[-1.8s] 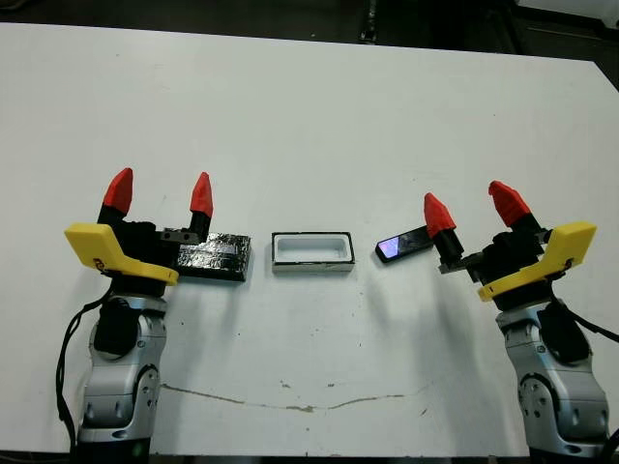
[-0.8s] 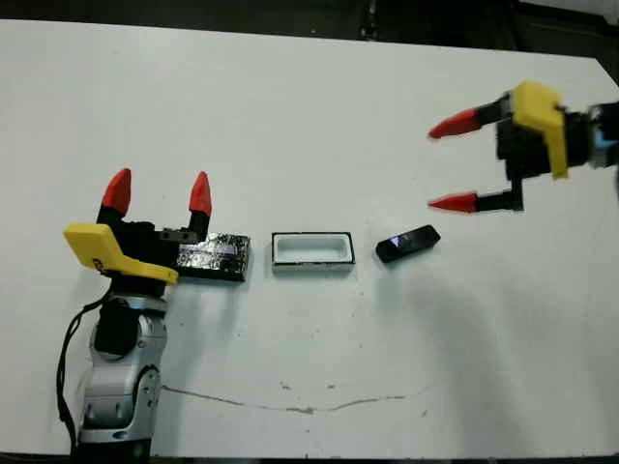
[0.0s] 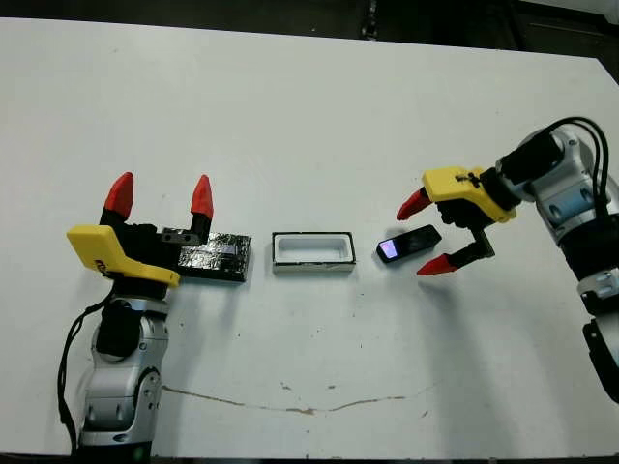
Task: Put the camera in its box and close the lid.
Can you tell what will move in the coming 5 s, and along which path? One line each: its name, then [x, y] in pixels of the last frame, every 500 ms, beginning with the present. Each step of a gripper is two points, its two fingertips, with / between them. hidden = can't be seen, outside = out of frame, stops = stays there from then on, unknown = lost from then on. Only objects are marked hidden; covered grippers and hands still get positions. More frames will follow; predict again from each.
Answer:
small black camera: [407, 244] [407, 244] [409, 244] [416, 244] [395, 213] [340, 202] [313, 214] [312, 227] [311, 241] [312, 244] [312, 248]
right gripper: [417, 274]/[397, 218] [409, 276]/[395, 224] [400, 265]/[393, 230] [402, 256]/[396, 234] [380, 224]/[378, 199] [324, 211]/[325, 185] [296, 223]/[297, 197] [295, 236]/[296, 212] [294, 249]/[295, 227] [310, 252]/[310, 225] [326, 254]/[326, 224]

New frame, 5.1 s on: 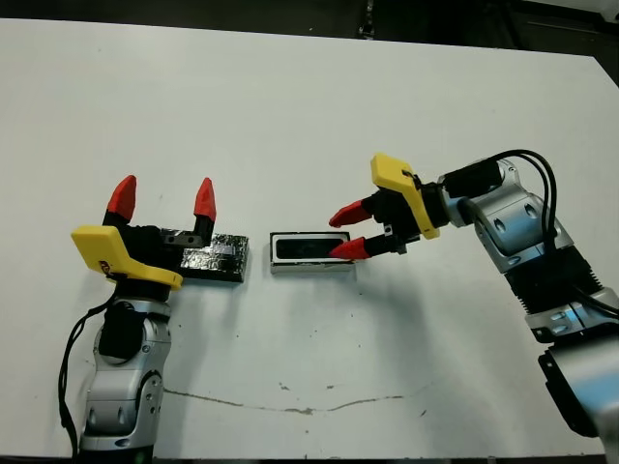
left gripper: [133, 175]/[208, 178] [133, 175]/[207, 177] [118, 165]/[198, 173] [158, 140]/[202, 190] [196, 145]/[204, 217] [219, 183]/[208, 252] [228, 208]/[211, 276] [229, 220]/[211, 285] [225, 227]/[210, 289] [215, 231]/[204, 288] [203, 228]/[202, 276]
right gripper: [329, 254]/[329, 223] [331, 266]/[327, 212] [379, 183]/[421, 132] [418, 207]/[445, 185] [442, 222]/[454, 217] [441, 223]/[446, 218] [439, 223]/[444, 218] [437, 224]/[443, 219] [436, 225]/[442, 220] stops

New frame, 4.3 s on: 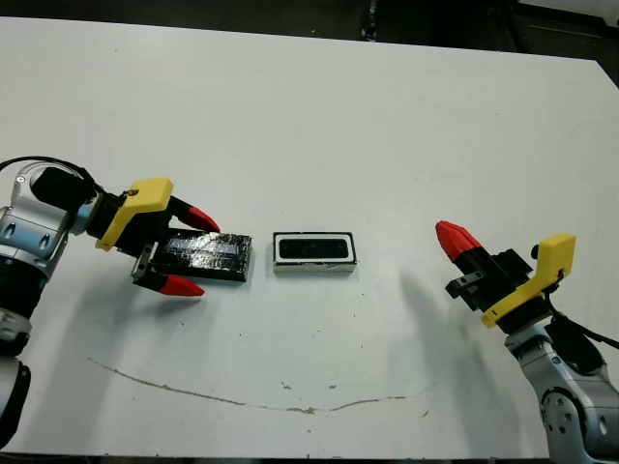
glossy black box lid: [202, 254] [204, 249] [206, 245] [209, 225] [242, 222] [274, 237] [288, 237] [297, 238] [313, 245] [320, 246] [323, 248]
left gripper: [220, 232]/[205, 293] [208, 229]/[203, 281] [196, 226]/[201, 269] [195, 210]/[207, 251] [227, 208]/[240, 247] [260, 224]/[272, 263] [274, 224]/[285, 264] [282, 224]/[293, 266] [300, 226]/[309, 268] [309, 229]/[316, 272] [320, 230]/[325, 273]

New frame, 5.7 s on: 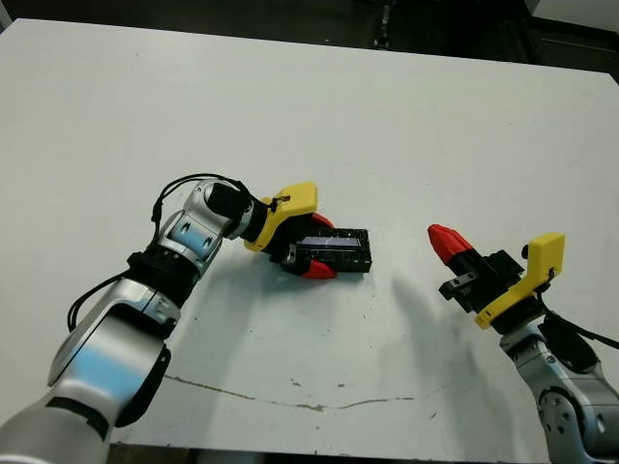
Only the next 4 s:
glossy black box lid: [327, 250] [319, 250] [311, 249] stops
left gripper: [336, 230]/[337, 276] [318, 229]/[320, 281] [301, 228]/[303, 286] [218, 214]/[226, 271] [203, 125]/[247, 165] [297, 161]/[322, 178] [321, 198]/[331, 205] [304, 202]/[309, 205] [271, 183]/[275, 186]
right gripper: [428, 228]/[434, 224] [428, 229]/[434, 225] [428, 229]/[434, 225] [428, 229]/[434, 225] [427, 228]/[432, 224] [430, 227]/[435, 223] [431, 227]/[436, 223] [435, 223]/[440, 219] [440, 218]/[445, 214]

